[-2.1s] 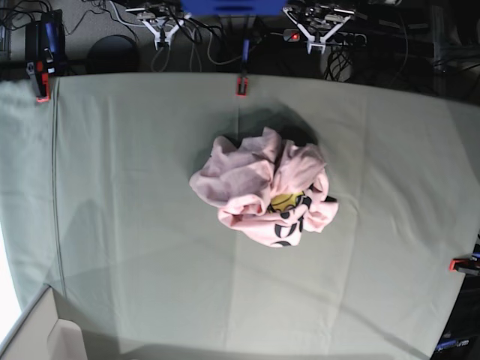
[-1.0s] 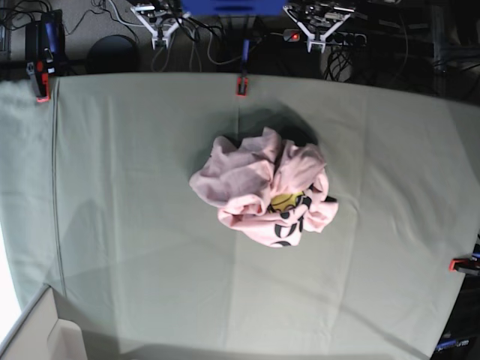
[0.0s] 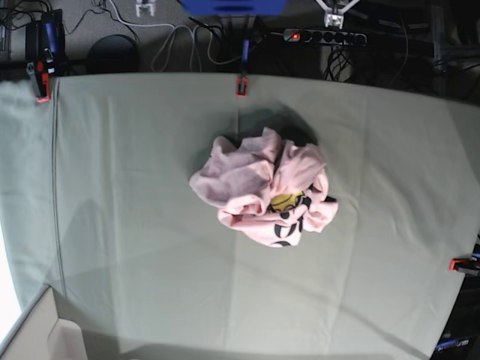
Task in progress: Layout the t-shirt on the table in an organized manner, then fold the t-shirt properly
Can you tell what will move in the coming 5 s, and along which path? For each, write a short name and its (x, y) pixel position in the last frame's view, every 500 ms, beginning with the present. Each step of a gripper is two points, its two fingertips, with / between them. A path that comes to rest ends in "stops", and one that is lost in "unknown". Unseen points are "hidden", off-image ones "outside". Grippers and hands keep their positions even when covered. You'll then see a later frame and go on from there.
pink printed t-shirt: (265, 187) (265, 187) (265, 187) (265, 187) (264, 187) (262, 190) (265, 187) (267, 183) (266, 182) (254, 190) (245, 189)
robot's left gripper: (326, 1)/(326, 1) (336, 33)/(336, 33) (345, 100)/(322, 97) (349, 147)/(316, 146) (316, 154)/(284, 151) (296, 156)/(293, 156) (301, 149)/(298, 149) (301, 141)/(298, 140) (301, 138)/(298, 137) (327, 151)/(323, 150) (372, 176)/(369, 176)
robot's right gripper: outside (120, 15)/(119, 16) (116, 92)/(115, 92) (130, 112)/(101, 114) (130, 112)/(101, 114) (143, 138)/(113, 141) (210, 168)/(171, 180) (239, 182)/(203, 198) (239, 183)/(209, 197) (176, 218)/(174, 219) (73, 242)/(72, 242)

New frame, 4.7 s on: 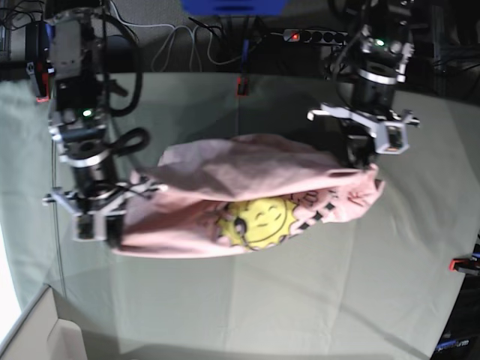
pink printed t-shirt: (246, 196) (245, 184) (244, 172) (242, 167) (240, 165) (240, 165) (241, 166) (244, 162) (246, 157) (248, 159) (249, 162)
robot's left gripper: (355, 171)/(351, 171) (358, 153)/(355, 153) (307, 110)/(300, 108) (358, 131)/(305, 123) (394, 149)/(351, 154) (389, 166)/(348, 173) (370, 182)/(369, 183) (408, 154)/(408, 154) (409, 132)/(409, 132) (418, 146)/(418, 146) (422, 153)/(421, 153)
robot's right gripper: (120, 242)/(118, 242) (61, 239)/(59, 238) (56, 261)/(46, 260) (55, 207)/(31, 205) (80, 144)/(56, 143) (91, 131)/(67, 129) (105, 127)/(81, 125) (129, 122)/(107, 127) (145, 140)/(121, 145) (133, 201)/(132, 202) (104, 213)/(88, 218)

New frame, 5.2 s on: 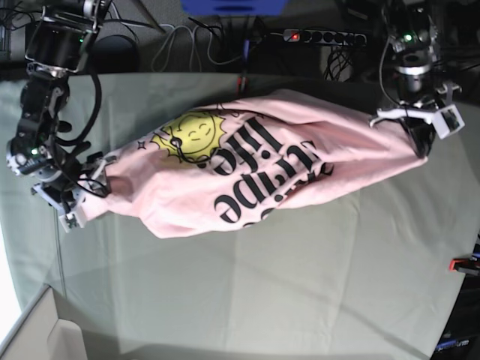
pink printed t-shirt: (249, 164) (249, 165) (248, 165) (249, 166) (249, 170) (244, 182) (241, 196) (244, 217) (242, 216) (242, 216) (248, 214)
robot's left gripper: (421, 153)/(420, 153) (422, 163)/(421, 163) (421, 160)/(420, 161) (422, 163)/(421, 163) (422, 168)/(421, 168) (422, 168)/(421, 168) (427, 184)/(427, 184) (424, 190)/(423, 191) (418, 182)/(417, 183) (417, 182)/(417, 182) (435, 174)/(434, 175)
robot's right gripper: (106, 190)/(84, 197) (135, 188)/(113, 197) (124, 210)/(123, 211) (105, 251)/(99, 253) (125, 193)/(103, 208) (119, 188)/(117, 190) (109, 299)/(108, 300) (164, 319)/(141, 333) (166, 177)/(140, 192) (180, 151)/(154, 163) (175, 165)/(173, 166)

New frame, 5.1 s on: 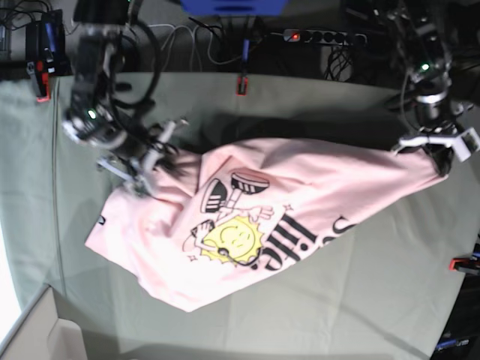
pink printed t-shirt: (249, 213) (232, 207) (201, 186) (201, 182) (202, 182) (203, 182) (203, 184) (204, 189) (231, 223) (233, 284) (235, 293)
robot's left gripper: (441, 171)/(440, 172) (450, 166)/(449, 166) (467, 197)/(467, 197) (399, 169)/(385, 175) (358, 133)/(326, 141) (369, 120)/(339, 130) (348, 140)/(345, 141) (380, 180)/(378, 181) (424, 259)/(422, 259) outside outside
robot's right gripper: (169, 165)/(166, 166) (70, 172)/(67, 173) (19, 189)/(16, 188) (9, 204)/(6, 204) (21, 196)/(19, 195) (26, 194)/(23, 194) (33, 182)/(30, 182) (20, 194)/(17, 194) outside outside outside

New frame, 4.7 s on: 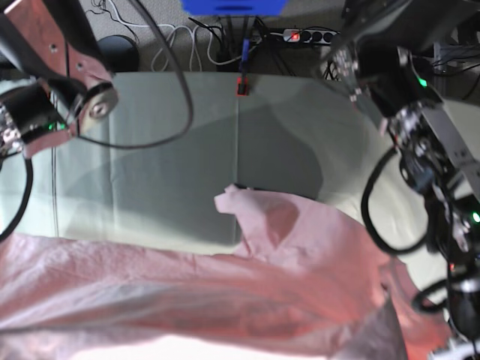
pink printed t-shirt: (233, 294) (236, 292) (259, 281) (265, 272) (269, 267) (269, 267) (255, 256) (241, 245) (226, 234) (209, 223) (209, 223)
robot's left gripper: outside outside outside (424, 346)/(405, 358) (420, 241)/(402, 254) (387, 188)/(373, 201) (358, 205)/(351, 210) (314, 176)/(313, 177) (151, 170)/(135, 161) (232, 220)/(180, 206) (329, 189)/(282, 191)
robot's right gripper: outside outside outside outside (127, 266)/(94, 276) (124, 195)/(89, 207) (130, 160)/(95, 173) (94, 170)/(58, 178) (57, 177)/(22, 179) (69, 153)/(35, 154) (71, 149)/(38, 150)

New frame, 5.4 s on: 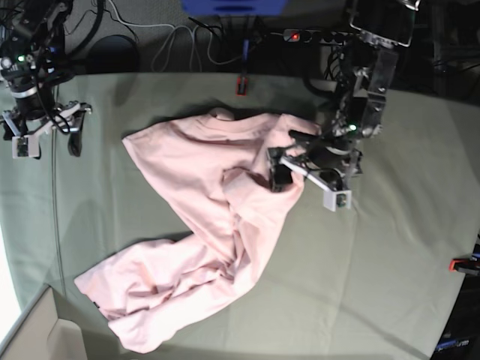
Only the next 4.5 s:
pink printed t-shirt: (209, 223) (209, 223) (209, 223) (211, 222) (226, 217) (240, 211) (253, 205) (259, 199) (259, 199) (248, 193)
robot's left gripper: (319, 183)/(275, 187) (301, 203)/(286, 204) (287, 189)/(283, 189) (289, 198)/(258, 199) (263, 192)/(260, 193) (358, 207)/(356, 208) (434, 179)/(434, 180) (437, 162)/(424, 183) (444, 183)/(430, 204) (427, 199)/(412, 219)
robot's right gripper: (75, 151)/(41, 152) (84, 150)/(50, 152) (87, 146)/(54, 148) (87, 146)/(54, 148) (87, 144)/(54, 146) (89, 146)/(56, 147) (134, 141)/(101, 149) (152, 136)/(119, 146) (168, 145)/(137, 153) (172, 144)/(170, 145)

